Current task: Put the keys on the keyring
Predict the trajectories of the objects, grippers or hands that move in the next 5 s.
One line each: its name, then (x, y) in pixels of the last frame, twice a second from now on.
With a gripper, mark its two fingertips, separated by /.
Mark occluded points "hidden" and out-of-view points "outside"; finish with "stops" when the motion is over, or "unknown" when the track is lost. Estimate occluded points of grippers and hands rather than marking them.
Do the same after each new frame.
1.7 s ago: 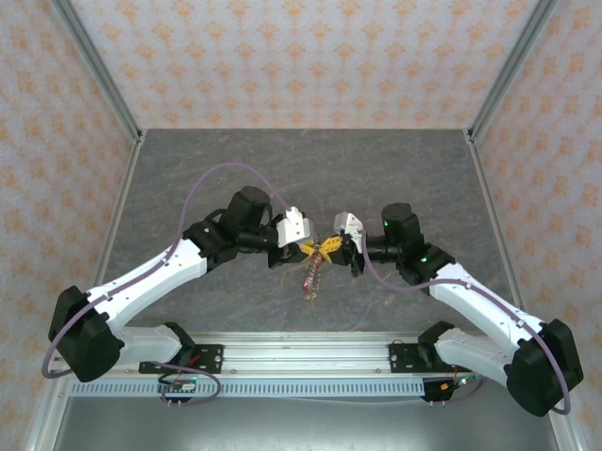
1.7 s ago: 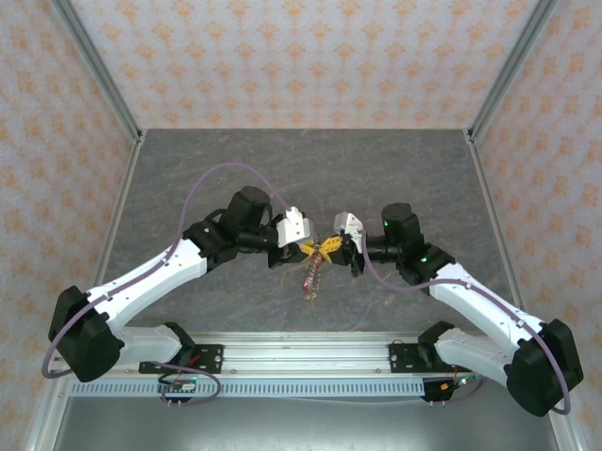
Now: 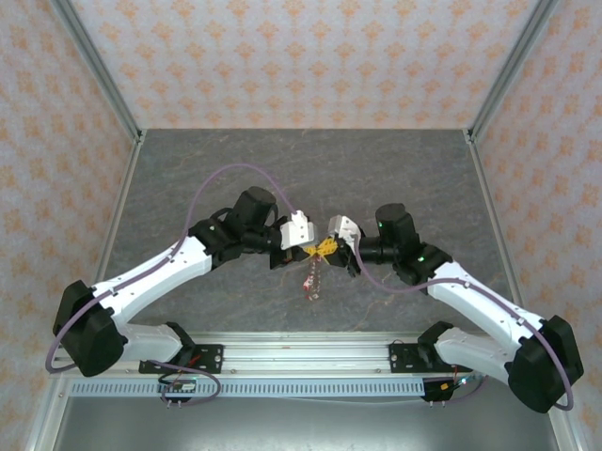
robot's left gripper: (315, 250)/(315, 250) (316, 248)/(316, 248) (313, 244)/(314, 251) (314, 249)/(314, 249) (317, 249)/(317, 249) (316, 244)/(317, 251) (315, 250)/(315, 250) (318, 252)/(318, 252) (319, 247)/(319, 247) (317, 238)/(318, 246) (316, 246)/(316, 250)

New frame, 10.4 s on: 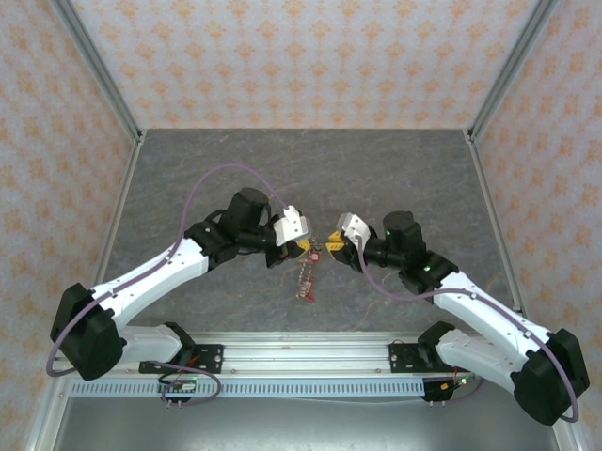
large metal keyring with red-tagged keys: (308, 271) (301, 268) (294, 265) (286, 262) (276, 258) (287, 267) (298, 271) (300, 275) stops
robot's left gripper: (309, 246)/(309, 246) (283, 236)/(283, 236) (281, 241)/(281, 241) (283, 242)/(283, 242) (267, 230)/(267, 230) (301, 247)/(301, 247) (323, 255)/(324, 255) (325, 238)/(328, 246) (272, 201)/(299, 228) (188, 198)/(227, 201) (161, 211)/(198, 203)
robot's right gripper: (328, 245)/(330, 239) (339, 234)/(343, 228) (341, 236)/(346, 230) (340, 236)/(345, 231) (341, 237)/(345, 231) (345, 237)/(350, 232) (371, 231)/(379, 226) (390, 218)/(408, 215) (395, 205)/(424, 204) (408, 218)/(435, 221) (405, 210)/(433, 216)

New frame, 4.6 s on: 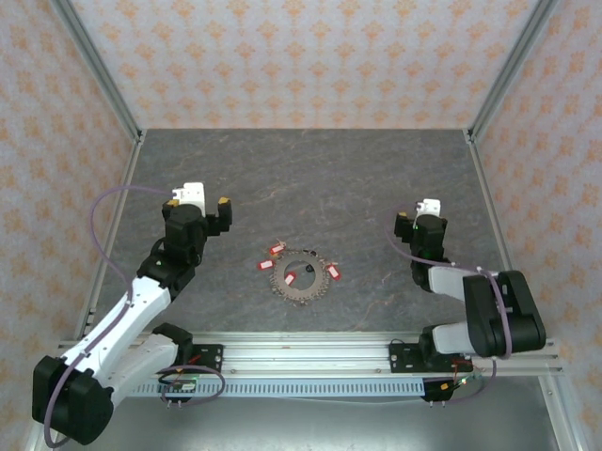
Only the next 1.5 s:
robot's left gripper: (182, 201)/(221, 200) (159, 211)/(196, 202) (171, 205)/(206, 203) (196, 207)/(228, 211)

